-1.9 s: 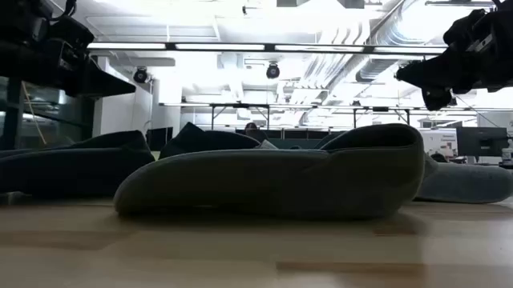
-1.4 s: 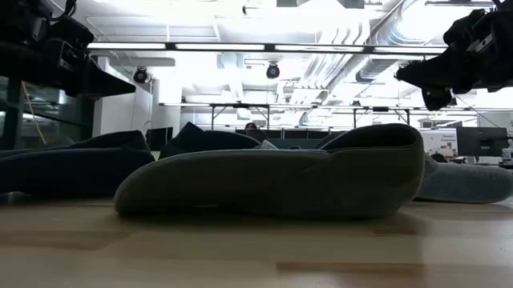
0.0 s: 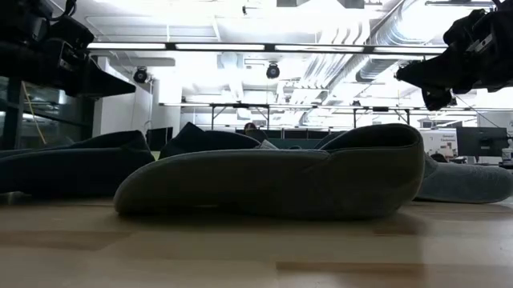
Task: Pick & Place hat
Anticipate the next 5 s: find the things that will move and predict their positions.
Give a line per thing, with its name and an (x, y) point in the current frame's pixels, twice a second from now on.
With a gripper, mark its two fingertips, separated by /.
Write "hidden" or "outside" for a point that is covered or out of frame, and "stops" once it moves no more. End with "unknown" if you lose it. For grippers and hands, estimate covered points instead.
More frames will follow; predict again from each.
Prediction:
robot's right gripper: (398, 76)/(398, 77) (398, 76)/(398, 76) (398, 76)/(398, 77) (393, 76)/(393, 77) (393, 75)/(393, 76) (406, 68)/(406, 70) (402, 72)/(402, 73) (440, 63)/(441, 64) (490, 80)/(496, 83) (480, 89)/outside (480, 76)/outside

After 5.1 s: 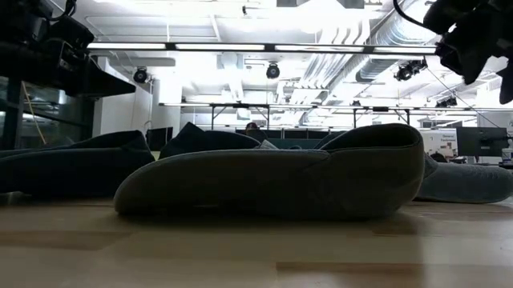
grey fabric cap: (425, 170) (425, 170) (425, 170) (425, 170) (425, 170) (425, 170) (425, 170) (425, 170) (426, 171) (429, 171) (435, 168)
robot's right gripper: (472, 85)/(507, 103) outside (489, 158)/outside (492, 151)/outside (441, 88)/(460, 100) (430, 129)/(425, 127) (413, 137)/(407, 142) (399, 141)/(393, 148) (407, 167)/(399, 173) (413, 172)/(408, 174) (409, 169)/(409, 169)

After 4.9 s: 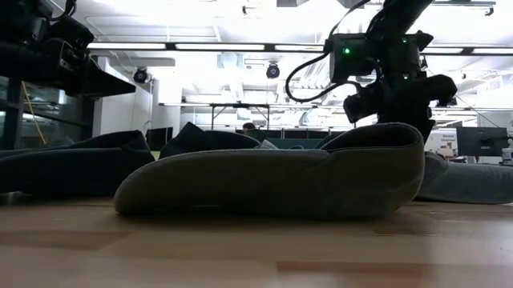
grey fabric cap: (430, 171) (447, 161) (452, 138) (457, 114) (454, 106) (434, 99) (374, 65) (321, 58) (272, 58) (248, 53) (248, 52)
robot's left gripper: (135, 93)/(135, 93) (135, 93)/(135, 93) (135, 93)/(135, 93) (135, 91)/(135, 91) (134, 89)/(134, 89) (135, 90)/(135, 90) (138, 95)/(139, 69) (158, 85)/(159, 52) (180, 76)/(179, 41) (215, 67)/(217, 33) (233, 47)/(234, 13)
robot's right gripper: (409, 173)/(409, 173) (433, 140)/(433, 140) (453, 101)/(453, 101) (453, 92)/(453, 92) (448, 90)/(448, 90) (416, 82)/(416, 82) (365, 53)/(365, 53) (307, 40)/(307, 40) (264, 36)/(264, 36) (251, 38)/(251, 38) (251, 39)/(251, 39)

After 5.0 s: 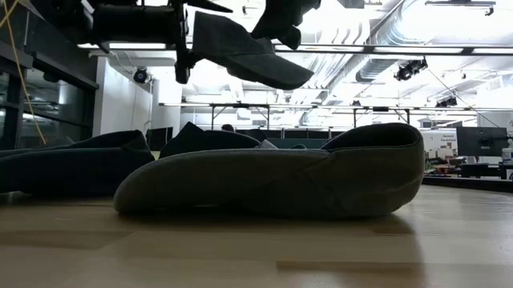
grey fabric cap: (248, 52) (249, 51) (233, 67) (215, 79) (196, 96) (183, 120) (186, 135) (193, 143) (193, 149) (189, 149) (179, 147)
robot's left gripper: (233, 47)/(234, 13) (233, 37)/(233, 35) (233, 36)/(233, 36) (224, 39)/(224, 39) (201, 61)/(201, 61) (194, 90)/(194, 90) (203, 110)/(203, 110) (217, 111)/(217, 111) (213, 124)/(214, 122) (202, 131)/(210, 118) (194, 124)/(201, 110)
robot's right gripper: (251, 39)/(251, 39) (251, 39)/(251, 39) (255, 38)/(255, 40) (284, 19)/(286, 31) (311, 18)/(312, 31) (306, 21)/(309, 32) stops

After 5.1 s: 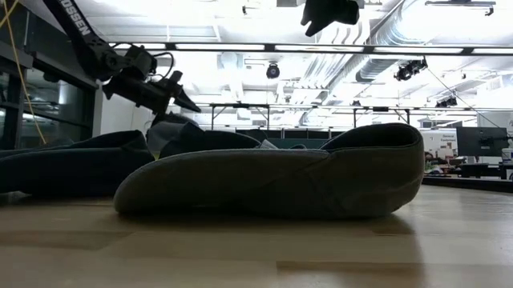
grey fabric cap: (177, 146) (185, 146) (183, 150) (180, 152) (179, 152) (179, 152) (179, 154) stops
robot's left gripper: (196, 126)/(203, 112) (208, 127)/(216, 114) (198, 139)/(209, 128) (188, 141)/(201, 132) (178, 129)/(192, 123) (167, 126)/(181, 121) (171, 117)/(185, 110) (176, 113)/(182, 95) (168, 93)/(172, 69) (159, 95)/(160, 70) (176, 149)/(180, 131)
robot's right gripper: (304, 24)/(309, 35) (304, 25)/(309, 35) (304, 24)/(309, 34) (304, 24)/(309, 35) (304, 26)/(309, 36) (304, 28)/(310, 37) (304, 28)/(310, 37) (318, 36)/(323, 44) (323, 74)/(329, 88) (353, 81)/(356, 97) (379, 90)/(379, 105)

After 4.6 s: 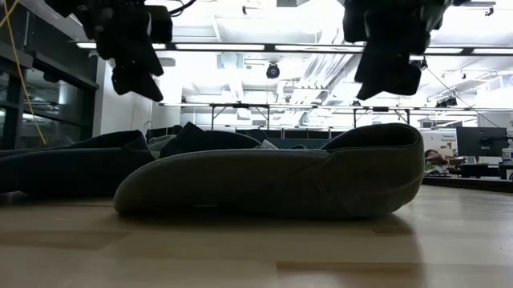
grey fabric cap: (277, 176) (277, 176) (277, 176) (277, 176) (282, 178) (287, 178) (297, 180) (297, 180) (293, 180) (295, 166) (306, 102)
robot's left gripper: (161, 102)/(162, 78) (180, 158)/(185, 141) (185, 175)/(187, 157) (190, 167)/(191, 151) (190, 159)/(190, 158) (198, 144)/(198, 142) (201, 152)/(195, 126) (199, 185)/(197, 164) (200, 172)/(200, 171) (207, 160)/(207, 159) (226, 108)/(226, 108)
robot's right gripper: (359, 80)/(361, 96) (379, 91)/(379, 105) (378, 91)/(377, 105) (376, 91)/(376, 104) (376, 91)/(376, 105) (377, 90)/(377, 104) (377, 91)/(377, 105) (376, 91)/(376, 105) (376, 91)/(376, 105) (384, 88)/(383, 104) (404, 49)/(404, 65)

